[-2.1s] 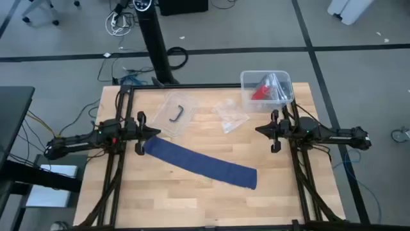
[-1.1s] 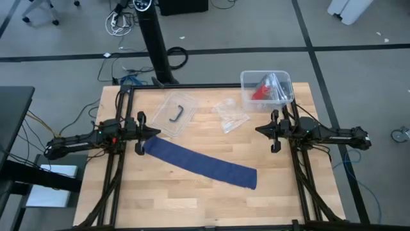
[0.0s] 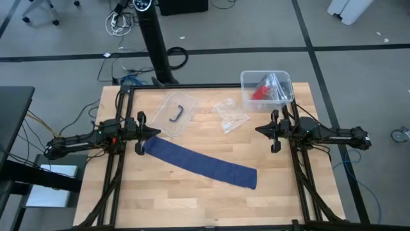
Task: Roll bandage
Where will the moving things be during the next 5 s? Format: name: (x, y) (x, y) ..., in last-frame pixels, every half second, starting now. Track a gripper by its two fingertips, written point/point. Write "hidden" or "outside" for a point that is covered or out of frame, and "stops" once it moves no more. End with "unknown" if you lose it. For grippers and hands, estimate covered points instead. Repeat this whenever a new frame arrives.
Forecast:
robot's left gripper: (161, 133)/(161, 133) (161, 133)/(161, 133) (161, 132)/(161, 132) (157, 137)/(157, 137) (166, 140)/(166, 140) (170, 143)/(170, 143) (155, 146)/(155, 146) (146, 143)/(147, 143) (146, 142)/(146, 142) (149, 145)/(149, 145) (150, 145)/(150, 145)
robot's right gripper: (255, 129)/(255, 128) (255, 129)/(255, 128) (255, 129)/(255, 128) (255, 129)/(255, 128) (257, 126)/(257, 125) (256, 128)/(256, 128) (256, 128)/(256, 128) (256, 133)/(256, 133) (258, 135)/(258, 135) (251, 143)/(251, 143) (239, 148)/(239, 148)

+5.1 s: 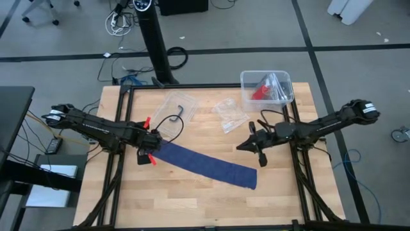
blue bandage: (199, 164) (199, 164) (200, 164) (201, 164) (202, 164) (202, 164) (203, 164) (203, 164) (204, 164) (207, 162) (208, 162)
robot's right gripper: (236, 148)/(236, 148) (227, 148)/(227, 148) (226, 148)/(226, 147) (226, 148)/(226, 148) (226, 148)/(226, 148) (226, 148)/(226, 148) (228, 152)/(228, 152) (243, 171)/(243, 171) (250, 171)/(250, 171) (255, 163)/(255, 163) (257, 172)/(257, 172)

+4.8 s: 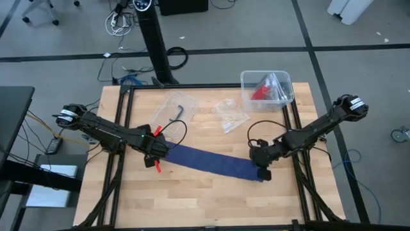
robot's left gripper: (151, 146)/(151, 146) (151, 146)/(151, 146) (151, 146)/(151, 146) (153, 147)/(154, 147) (156, 148)/(156, 148) (163, 151)/(163, 151) (165, 148)/(165, 148) (157, 149)/(157, 149) (163, 153)/(163, 153) (159, 146)/(159, 146) (165, 151)/(165, 151)
robot's right gripper: (253, 166)/(253, 166) (260, 176)/(260, 176) (264, 173)/(264, 173) (261, 172)/(261, 171) (258, 168)/(258, 168) (258, 168)/(258, 167) (253, 167)/(253, 167) (231, 163)/(231, 163) stops

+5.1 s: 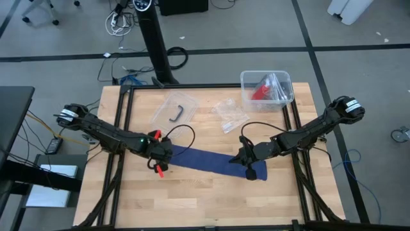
robot's left gripper: (166, 152)/(166, 152) (164, 145)/(164, 145) (169, 147)/(169, 147) (168, 143)/(168, 143) (163, 146)/(163, 146) (168, 148)/(168, 148) (179, 152)/(179, 152) (166, 145)/(166, 145) (175, 151)/(175, 151) (175, 147)/(175, 147) (176, 147)/(176, 147)

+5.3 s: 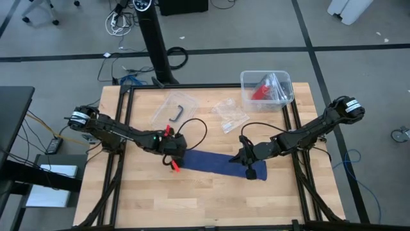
robot's left gripper: (182, 149)/(182, 149) (174, 145)/(174, 145) (179, 149)/(179, 149) (171, 145)/(171, 145) (174, 150)/(174, 150) (178, 148)/(178, 148) (180, 148)/(180, 148) (186, 148)/(186, 148) (180, 145)/(180, 145) stops
robot's right gripper: (229, 161)/(229, 161) (229, 161)/(229, 161) (229, 161)/(229, 161) (229, 161)/(229, 161) (229, 161)/(229, 161) (229, 161)/(229, 161) (229, 161)/(229, 161) (229, 162)/(229, 162) (230, 162)/(230, 162) (246, 164)/(246, 164) (254, 164)/(254, 164)

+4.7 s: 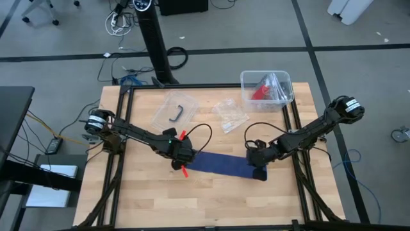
robot's left gripper: (179, 147)/(179, 147) (179, 147)/(179, 147) (179, 147)/(179, 147) (178, 146)/(178, 146) (185, 147)/(185, 147) (190, 148)/(190, 148) (189, 148)/(189, 148) (196, 153)/(196, 153) (190, 151)/(190, 151) (185, 147)/(185, 147) (193, 153)/(193, 153)
robot's right gripper: (250, 165)/(250, 165) (257, 164)/(257, 164) (259, 165)/(259, 165) (259, 167)/(259, 167) (244, 164)/(244, 164) (230, 158)/(230, 158) (230, 157)/(230, 157) (230, 157)/(230, 157) (232, 158)/(232, 158) (235, 162)/(235, 162) (236, 161)/(236, 161)

